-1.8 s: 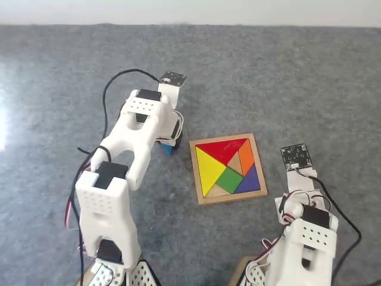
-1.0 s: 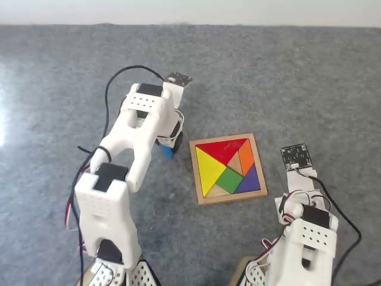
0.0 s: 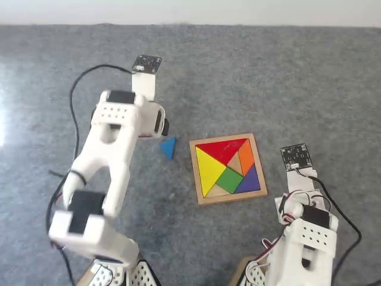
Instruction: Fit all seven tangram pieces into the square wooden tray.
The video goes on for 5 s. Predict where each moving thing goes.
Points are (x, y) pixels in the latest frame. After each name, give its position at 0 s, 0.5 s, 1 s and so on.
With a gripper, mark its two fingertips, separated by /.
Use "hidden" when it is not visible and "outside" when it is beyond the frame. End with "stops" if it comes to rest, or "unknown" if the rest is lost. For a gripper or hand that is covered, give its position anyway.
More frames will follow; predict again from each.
left gripper: (149, 132)/(166, 136) (155, 131)/(173, 134) (155, 129)/(173, 132) (157, 129)/(175, 133) (160, 135)/(177, 139) (156, 139)/(173, 143) (157, 142)/(174, 146) (159, 147)/(176, 153) (162, 152)/(179, 159) stops

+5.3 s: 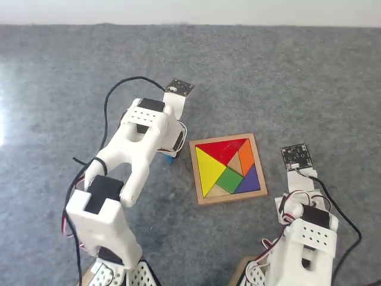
small blue triangle piece: (170, 153) (170, 153) (171, 153) (171, 155) (171, 155) (171, 155) (171, 155) (172, 156) (172, 158) stops
left gripper: (163, 151)/(177, 157) (162, 152)/(177, 159) (164, 152)/(179, 158) (164, 151)/(180, 157) (163, 150)/(181, 157) (162, 154)/(178, 162) (162, 155)/(177, 163) (163, 155)/(178, 162) (165, 155)/(180, 162) (164, 152)/(179, 159) (166, 158)/(181, 165)

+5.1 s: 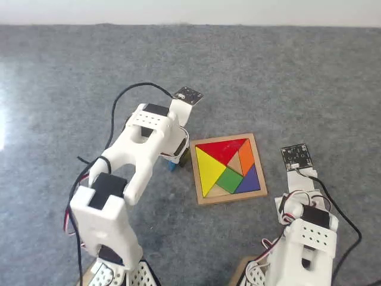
small blue triangle piece: (173, 160) (174, 160) (168, 156) (166, 154) (163, 155) (164, 156) (166, 158) (167, 159) hidden hidden hidden
left gripper: (166, 159)/(182, 167) (167, 159)/(182, 165) (161, 151)/(176, 157) (157, 149)/(171, 155) (157, 155)/(173, 164) (158, 156)/(173, 164) (160, 157)/(173, 164) (176, 168)/(187, 176) (203, 185)/(213, 194) (212, 186)/(221, 196) (211, 185)/(220, 196)

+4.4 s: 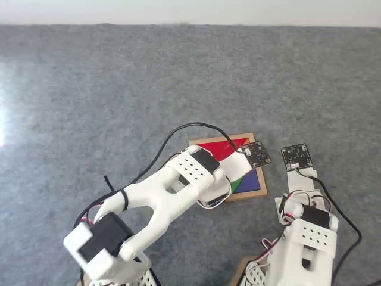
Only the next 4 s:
left gripper: (212, 187)/(221, 196) (211, 185)/(220, 196) (208, 175)/(219, 186) (199, 151)/(212, 160) (188, 144)/(202, 152) (183, 156)/(197, 164) (176, 157)/(194, 162) (171, 175)/(187, 180) (167, 188)/(183, 194)

